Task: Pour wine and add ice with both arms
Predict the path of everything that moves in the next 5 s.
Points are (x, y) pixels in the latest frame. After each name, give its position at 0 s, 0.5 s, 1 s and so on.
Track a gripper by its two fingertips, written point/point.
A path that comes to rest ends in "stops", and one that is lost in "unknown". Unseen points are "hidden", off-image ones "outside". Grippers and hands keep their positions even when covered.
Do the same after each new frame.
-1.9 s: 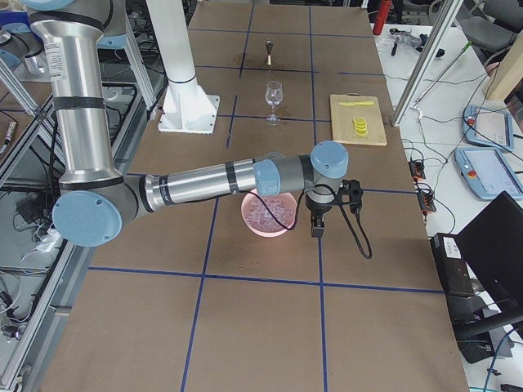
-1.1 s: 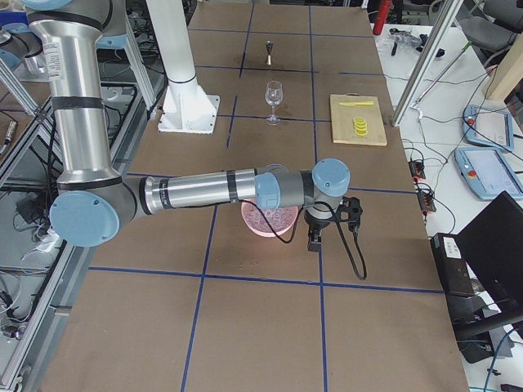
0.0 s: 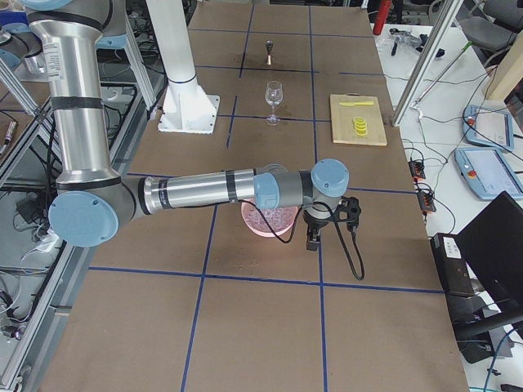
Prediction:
robot's left gripper: outside/(296, 1) outside outside (290, 9)/(282, 16) (277, 20)/(268, 28) (267, 32)/(259, 40) (261, 45)/(254, 52) (261, 52)/(255, 60) (265, 50)/(261, 58) (268, 53)/(264, 61) (272, 50)/(270, 59)
robot's right gripper: (311, 218)/(309, 245) (309, 215)/(308, 241) (304, 203)/(306, 230) (298, 193)/(301, 220) (293, 192)/(299, 218) (293, 194)/(298, 219) (292, 195)/(297, 221) stops

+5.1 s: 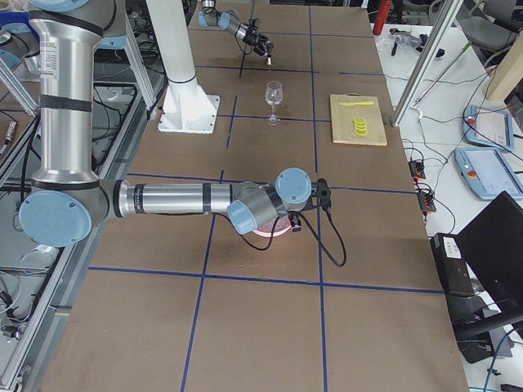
steel jigger: (269, 53) (269, 53) (270, 50) (271, 48) (272, 47) (273, 46) (273, 51) (274, 55) (275, 58) (276, 61) (277, 63)
robot's left gripper: (273, 50)/(270, 59) (274, 54)/(272, 61) (275, 56)/(274, 58) (275, 54)/(275, 56) (278, 51)/(278, 53) (280, 51)/(279, 53) (280, 56)/(279, 58) (280, 62)/(279, 65) (281, 65)/(279, 68) (285, 71)/(282, 74) (287, 71)/(285, 75)

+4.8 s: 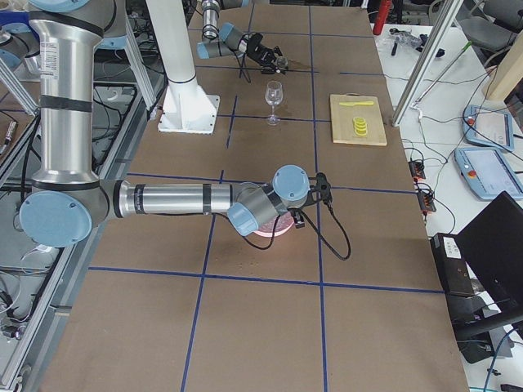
steel jigger: (277, 63) (277, 64) (277, 65) (276, 66) (276, 67) (276, 66) (279, 63) (282, 59) (285, 53) (287, 47) (286, 45)
robot's left gripper: (286, 71)/(284, 75) (287, 71)/(284, 75) (286, 73)/(284, 76) (285, 74)/(282, 77) (282, 75)/(280, 78) (283, 73)/(281, 75) (286, 70)/(283, 73) (290, 66)/(288, 70) (291, 64)/(288, 67) (290, 56)/(289, 59) (295, 44)/(294, 46)

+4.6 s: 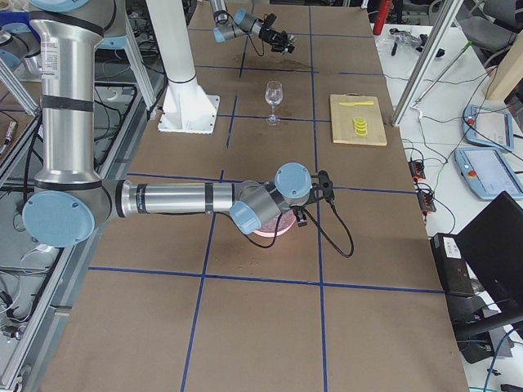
steel jigger: (288, 45) (286, 45) (284, 46) (282, 46) (281, 47) (280, 47) (279, 49) (278, 51) stops
robot's left gripper: (292, 52)/(291, 55) (294, 43)/(293, 46) (289, 52)/(288, 54) (288, 52)/(287, 54) (286, 52)/(285, 55) (285, 53)/(284, 56) (283, 56)/(282, 58) (283, 55)/(282, 58) (283, 55)/(281, 58) (282, 53)/(278, 60) (276, 48)/(269, 57)

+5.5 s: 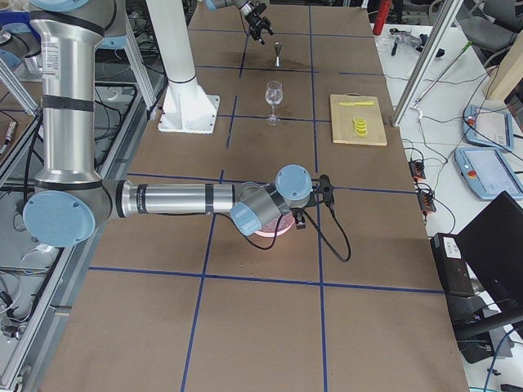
clear ice cube: (268, 222) (268, 222) (268, 222) (268, 222) (270, 211) (272, 199) (274, 181) (274, 143) (274, 104) (273, 88) (273, 90)
robot's left gripper: (271, 39)/(263, 47) (277, 28)/(268, 36) (284, 17)/(276, 25) (284, 15)/(276, 24) stops
robot's right gripper: (293, 194)/(299, 220) (295, 189)/(297, 215) (282, 191)/(281, 215) (273, 198)/(269, 220) (269, 203)/(266, 223) (269, 208)/(268, 214) (281, 170)/(281, 177) (287, 120)/(285, 126) (280, 82)/(277, 87) (275, 75)/(272, 80) (276, 76)/(271, 88)

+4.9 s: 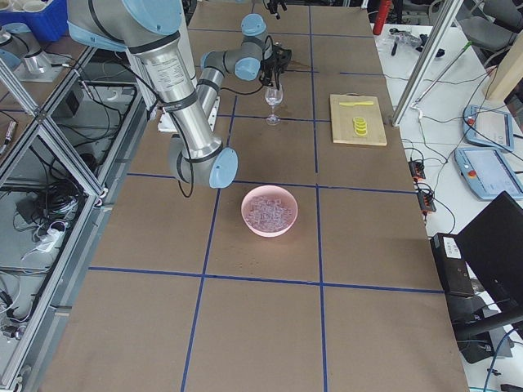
clear ice cube: (273, 89) (273, 93) (274, 97) stops
robot's left gripper: (285, 14)/(278, 22) (284, 14)/(278, 22) (291, 10)/(285, 19) outside/(303, 5) outside/(290, 2) outside/(285, 3) outside/(285, 5) stops
robot's right gripper: (275, 75)/(271, 85) (282, 96)/(276, 114) (292, 142)/(290, 162) (301, 194)/(303, 217) (296, 218)/(300, 244) (292, 220)/(298, 246) (290, 220)/(296, 246) stops

